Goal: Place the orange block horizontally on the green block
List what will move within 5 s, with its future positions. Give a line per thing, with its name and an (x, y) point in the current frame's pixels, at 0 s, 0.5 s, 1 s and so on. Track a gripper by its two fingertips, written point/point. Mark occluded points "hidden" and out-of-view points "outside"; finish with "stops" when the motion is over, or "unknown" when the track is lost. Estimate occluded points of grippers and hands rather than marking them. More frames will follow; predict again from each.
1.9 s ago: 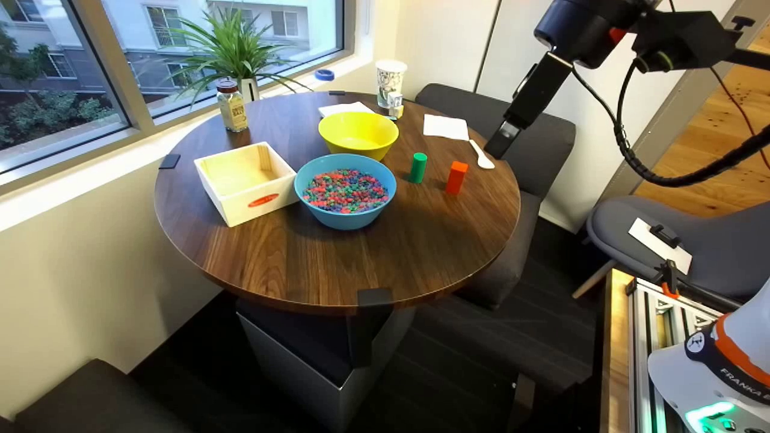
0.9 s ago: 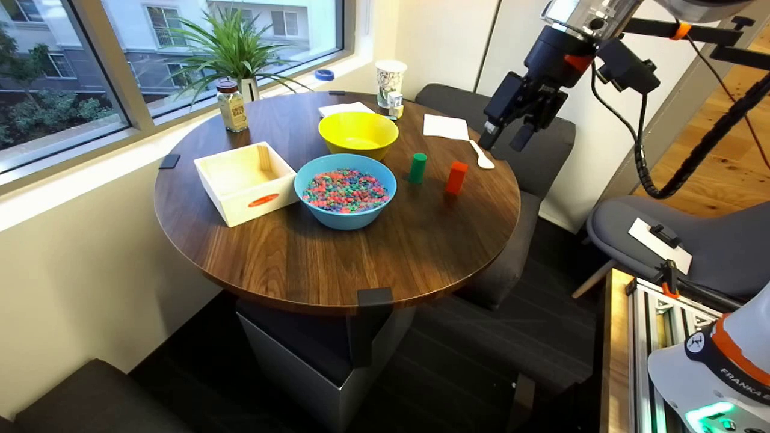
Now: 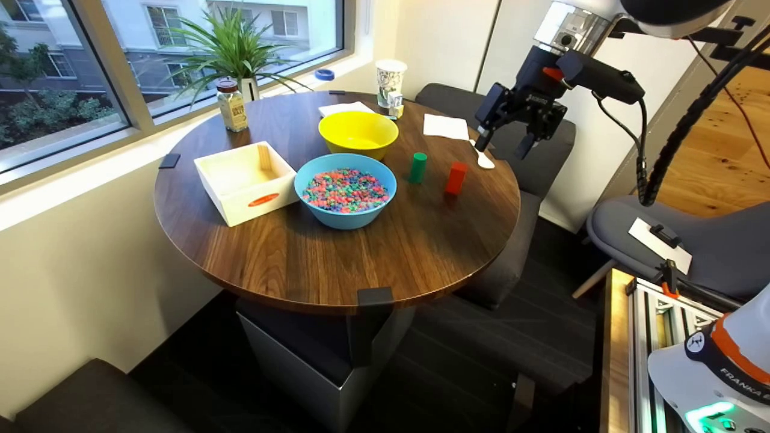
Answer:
orange block: (456, 178) (456, 178) (456, 178) (456, 178) (456, 178) (456, 178) (457, 178) (458, 178) (458, 171) (458, 157) (455, 151)
gripper: (517, 158)/(480, 152) (517, 165)/(480, 152) (511, 168)/(474, 150) (500, 177)/(462, 159) (491, 177)/(454, 160) (485, 180)/(448, 162) (474, 186)/(448, 174) (465, 187)/(451, 181) (465, 180)/(451, 174) (466, 165)/(451, 159) (460, 167)/(445, 164)

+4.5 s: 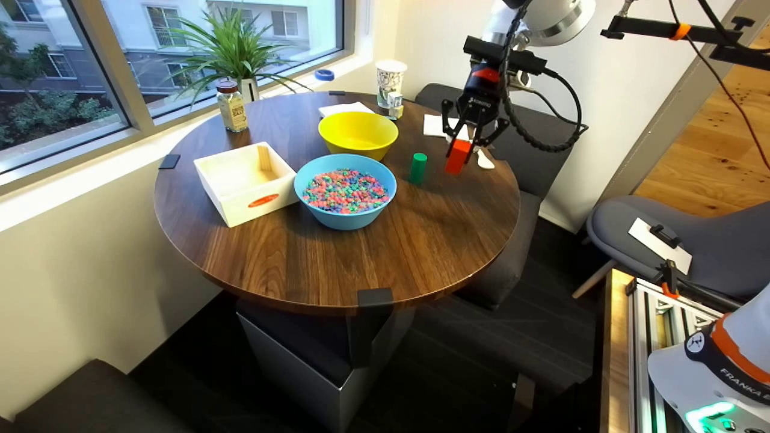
orange block: (458, 156) (455, 151) (451, 145) (446, 139) (440, 137) (437, 141) hidden hidden hidden hidden hidden
gripper: (466, 165)/(450, 159) (459, 166)/(444, 164) (454, 151)/(439, 150) (451, 138)/(437, 137) (445, 136)/(430, 135) (442, 139)/(427, 139) (441, 142)/(426, 142) (436, 145)/(421, 146) (435, 145)/(420, 145) (434, 145)/(419, 145) (429, 147)/(414, 147)

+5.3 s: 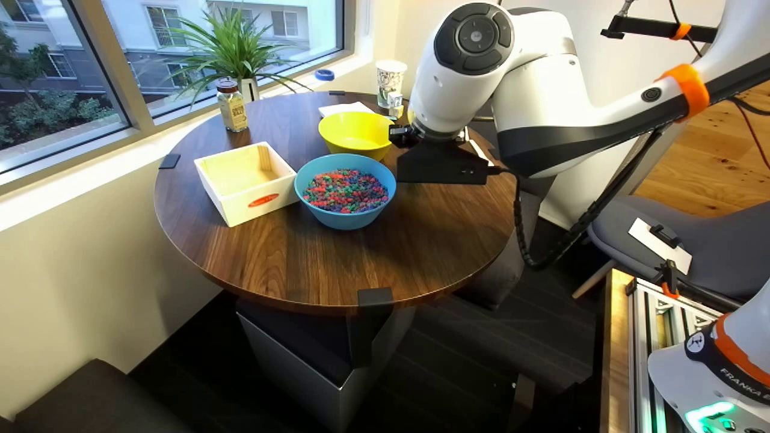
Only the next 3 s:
gripper: (426, 148)/(411, 148) (427, 148)/(412, 147) (427, 148)/(412, 147) (435, 147)/(406, 145) (446, 140)/(404, 135) (456, 123)/(413, 112) (463, 120)/(420, 104)

